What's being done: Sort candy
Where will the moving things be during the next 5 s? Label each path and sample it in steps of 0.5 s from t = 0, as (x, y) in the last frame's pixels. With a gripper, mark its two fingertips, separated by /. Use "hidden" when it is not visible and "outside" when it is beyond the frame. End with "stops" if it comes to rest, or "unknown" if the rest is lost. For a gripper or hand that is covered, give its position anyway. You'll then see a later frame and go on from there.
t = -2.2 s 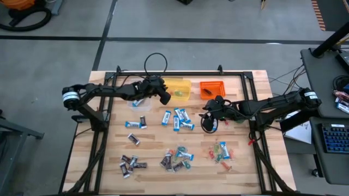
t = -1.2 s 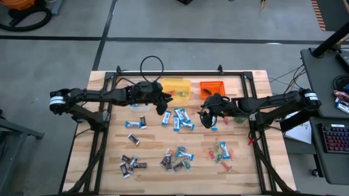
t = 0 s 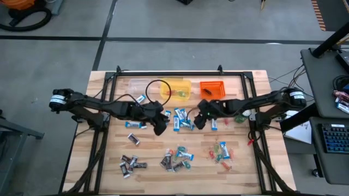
robot's left gripper: (168, 118)/(169, 120) (169, 117)/(170, 119) (166, 118)/(167, 120) (162, 115)/(165, 118) (167, 116)/(171, 119) (166, 116)/(170, 119) (167, 119)/(168, 119) (169, 122)/(169, 122) (166, 127)/(167, 129) (164, 122)/(166, 127) (164, 124)/(166, 128)

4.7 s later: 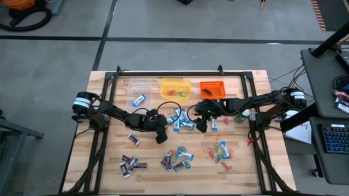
blue and white candy bar: (171, 119) (170, 122) (165, 120) (147, 97) (139, 90) (144, 102) stops
robot's left gripper: (164, 122)/(166, 128) (164, 125)/(165, 127) (163, 123)/(164, 125) (145, 98)/(146, 99) (136, 93)/(139, 94) (139, 97)/(143, 100) (150, 101)/(153, 105) (151, 104)/(154, 108) (151, 104)/(154, 108) (153, 113)/(155, 118) (145, 125)/(147, 130)
robot's right gripper: (193, 121)/(194, 116) (193, 122)/(194, 116) (193, 122)/(194, 116) (191, 120)/(193, 115) (194, 121)/(196, 116) (200, 123)/(203, 119) (210, 142)/(215, 139) (215, 149)/(220, 146) (217, 147)/(217, 146) (208, 134)/(208, 134) (183, 95)/(183, 94)

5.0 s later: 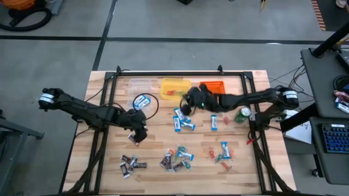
dark brown chocolate bar: hidden hidden hidden hidden hidden hidden hidden hidden (156, 134) (161, 137) (164, 143)
robot's left gripper: (145, 125)/(147, 130) (143, 121)/(146, 125) (140, 122)/(144, 125) (142, 121)/(146, 124) (143, 120)/(147, 122) (144, 119)/(148, 122) (144, 121)/(147, 123) (146, 128)/(146, 128) (154, 133)/(154, 133) (161, 136)/(161, 136) (165, 137)/(165, 137)
robot's right gripper: (183, 95)/(183, 94) (183, 90)/(183, 89) (181, 90)/(185, 86) (179, 94)/(183, 89) (178, 95)/(183, 90) (178, 97)/(182, 92) (178, 97)/(182, 93) (178, 97)/(182, 93) (175, 107)/(178, 101) (168, 133)/(167, 126) (167, 138)/(166, 130)

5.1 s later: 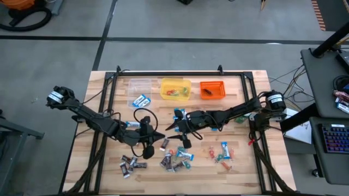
dark brown chocolate bar: (165, 144) (163, 144) (163, 143) hidden (164, 139) (164, 137) (165, 135) (166, 133) (166, 132) hidden hidden
robot's left gripper: (165, 136)/(165, 136) (160, 142)/(160, 142) (162, 138)/(164, 143) (160, 140)/(160, 142) (161, 141)/(161, 141) (162, 136)/(162, 136) (164, 134)/(164, 134) (165, 133)/(165, 133) (166, 132)/(166, 132) (161, 131)/(161, 131) (161, 131)/(161, 131)
robot's right gripper: (167, 137)/(166, 131) (171, 134)/(171, 132) (174, 134)/(174, 133) (174, 134)/(174, 133) (174, 136)/(174, 135) (169, 138)/(168, 134) (166, 136)/(167, 126) (166, 133)/(167, 125) (167, 130)/(167, 130) (181, 110)/(181, 110) (210, 87)/(211, 86)

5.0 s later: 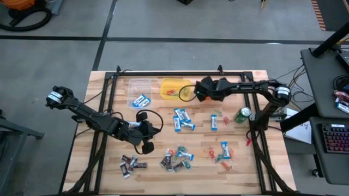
blue and white candy bar: (133, 125) hidden hidden hidden hidden (141, 127) (152, 131) (156, 130) (159, 131) (165, 130) (166, 131)
robot's left gripper: (161, 131)/(161, 131) (149, 135)/(149, 135) (134, 126)/(136, 130) (133, 125)/(134, 129) (134, 124)/(135, 128) (141, 130)/(141, 130) (151, 133)/(151, 133) (155, 132)/(155, 132) (158, 132)/(158, 132) (162, 131)/(162, 131) (165, 132)/(165, 132)
robot's right gripper: (210, 87)/(211, 86) (205, 90)/(210, 87) (195, 97)/(200, 92) (194, 98)/(200, 94) (194, 99)/(200, 94) (195, 101)/(200, 97) (187, 115)/(191, 109) (182, 123)/(185, 116) (182, 128)/(184, 121) (174, 137)/(174, 130) (168, 135)/(169, 127)

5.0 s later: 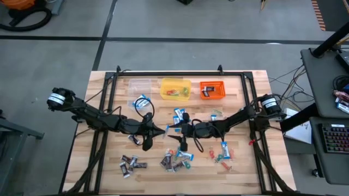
blue and white candy bar: (166, 131) (167, 134) (170, 132) (170, 132) (170, 131) (159, 133) (159, 133) (158, 132) (157, 131) (156, 130) (155, 129)
blue and white candy bar: (177, 124) (177, 124) (177, 124) (177, 124) (176, 124) (166, 126) stops
robot's left gripper: (165, 132)/(165, 132) (165, 132)/(165, 132) (162, 133)/(162, 133) (158, 136)/(158, 136) (151, 137)/(151, 137) (151, 136)/(151, 136) (157, 135)/(159, 137) (157, 131)/(160, 135) (156, 130)/(159, 133) (156, 134)/(156, 134) (150, 124)/(150, 124)
robot's right gripper: (168, 135)/(169, 127) (168, 130)/(170, 123) (171, 131)/(173, 125) (171, 132)/(174, 128) (172, 133)/(175, 130) (162, 133)/(164, 130) (174, 131)/(175, 127) (177, 131)/(179, 127) stops

